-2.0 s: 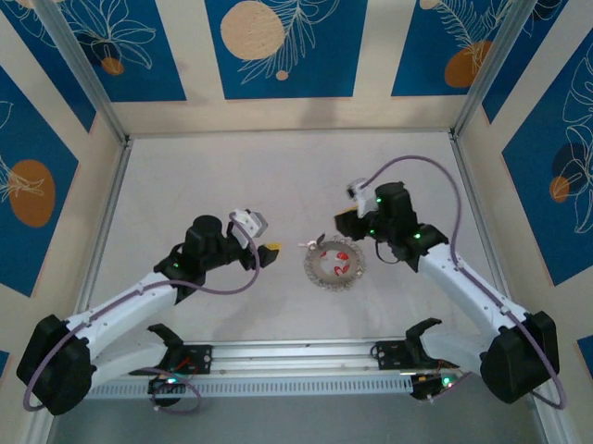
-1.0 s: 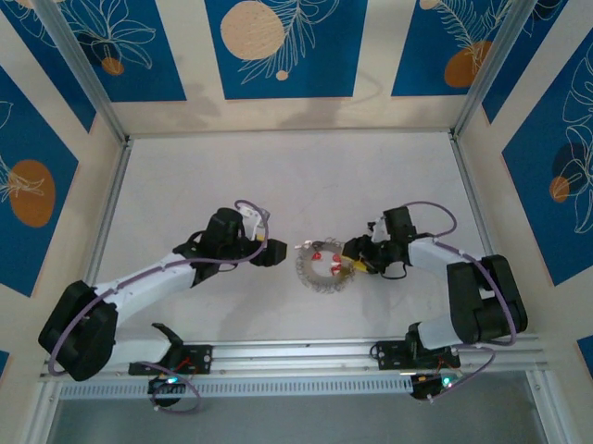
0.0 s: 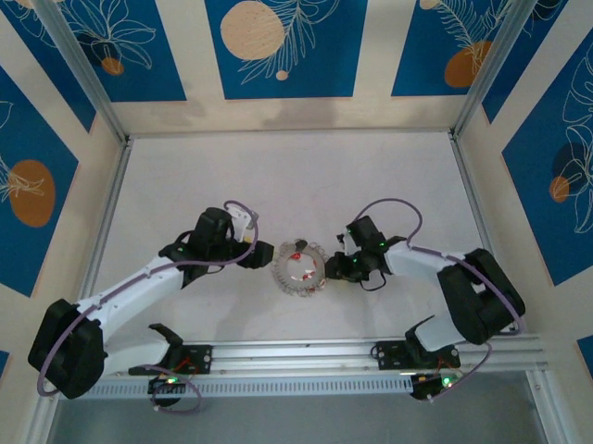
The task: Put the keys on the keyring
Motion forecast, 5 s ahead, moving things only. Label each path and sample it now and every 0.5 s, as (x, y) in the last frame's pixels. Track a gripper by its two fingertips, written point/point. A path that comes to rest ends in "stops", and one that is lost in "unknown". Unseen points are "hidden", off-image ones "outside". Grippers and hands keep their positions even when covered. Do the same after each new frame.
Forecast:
metal keyring disc with tagged keys: (301, 268) (287, 268) (283, 268) stops
robot's left gripper: (250, 241)/(272, 249) (248, 244)/(269, 253) (262, 253)/(283, 269) (285, 254)/(306, 266) (268, 250)/(284, 253) (233, 240)/(251, 239) (225, 242)/(244, 240) (222, 244)/(241, 242) stops
robot's right gripper: (327, 273)/(335, 275) (294, 276)/(301, 277) (315, 254)/(324, 256) (327, 259)/(335, 262) (310, 264)/(315, 261) (299, 267)/(300, 253) (307, 281)/(307, 270) (305, 275)/(305, 269) (310, 273)/(310, 266) (307, 276)/(307, 270) (305, 274)/(304, 268)

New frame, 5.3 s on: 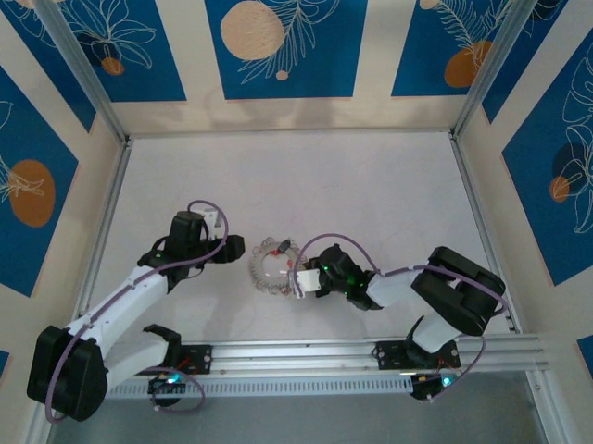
metal keyring disc with tagged keys: (278, 266) (277, 263) (277, 261) (278, 260) (278, 261) (278, 261) (279, 261) (280, 260) (278, 251) (275, 244) (273, 239)
robot's left gripper: (222, 244)/(242, 243) (249, 250)/(268, 252) (274, 245)/(291, 244) (286, 246)/(300, 240) (285, 258)/(298, 250) (295, 257)/(305, 249) (299, 258)/(306, 251) (301, 255)/(304, 252) (301, 250)/(301, 250) (299, 238)/(299, 238) (296, 235)/(296, 235)
robot's right gripper: (303, 268)/(303, 267) (305, 259)/(305, 259) (304, 259)/(304, 258) (303, 260)/(303, 259) (304, 259)/(304, 258) (304, 259)/(304, 259) (303, 259)/(304, 259) (305, 257)/(306, 253) (314, 263)/(316, 256) (315, 275)/(319, 262) (298, 272)/(304, 253)

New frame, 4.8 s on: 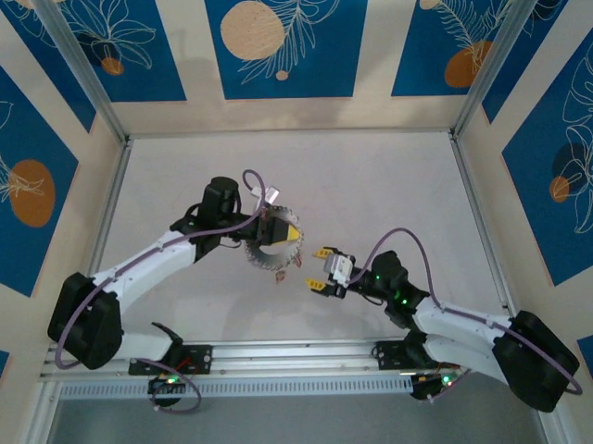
metal keyring disc with tagged keys: (273, 239) (272, 239) (270, 236) (266, 236) (265, 236) (264, 236) (263, 236) (262, 238) (264, 243) (273, 248) (284, 247)
robot's left gripper: (296, 235)/(297, 235) (295, 237)/(295, 237) (293, 234)/(293, 234) (289, 235)/(289, 235) (288, 235)/(288, 235) (287, 236)/(287, 236) (287, 236)/(287, 236) (284, 235)/(284, 235) (285, 238)/(285, 238) (278, 238)/(283, 236) (241, 224)/(253, 220)
robot's right gripper: (306, 277)/(313, 255) (292, 260)/(295, 253) (295, 260)/(296, 256) (297, 263)/(298, 259) (293, 271)/(296, 258) (283, 264)/(286, 253) (281, 262)/(285, 250) (285, 260)/(285, 259) (301, 258)/(301, 257) (305, 243)/(306, 242) (310, 230)/(310, 229)

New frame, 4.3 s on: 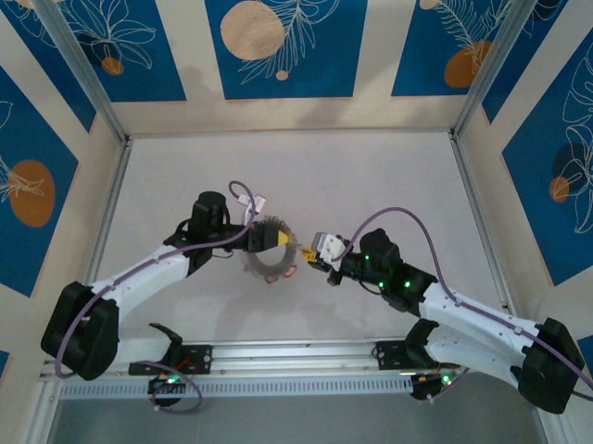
metal keyring disc with tagged keys: (270, 248) (280, 247) (291, 246) (294, 242) (294, 236) (297, 231) (301, 225) stops
robot's left gripper: (284, 238)/(286, 238) (268, 234)/(276, 232) (206, 233)/(230, 225) (171, 244)/(202, 229) (166, 251)/(198, 236) (169, 250)/(201, 235) (169, 251)/(201, 238) (175, 246)/(207, 236) (170, 237)/(203, 228) (178, 226)/(212, 231) (189, 217)/(220, 224)
robot's right gripper: (305, 252)/(305, 251) (308, 234)/(308, 233) (310, 229)/(309, 228) (298, 215)/(298, 214) (307, 213)/(307, 212) (306, 198)/(306, 197) (311, 191)/(311, 190) (319, 198)/(319, 194) (326, 197)/(327, 185) (334, 202)/(359, 176) (371, 218)/(402, 211)

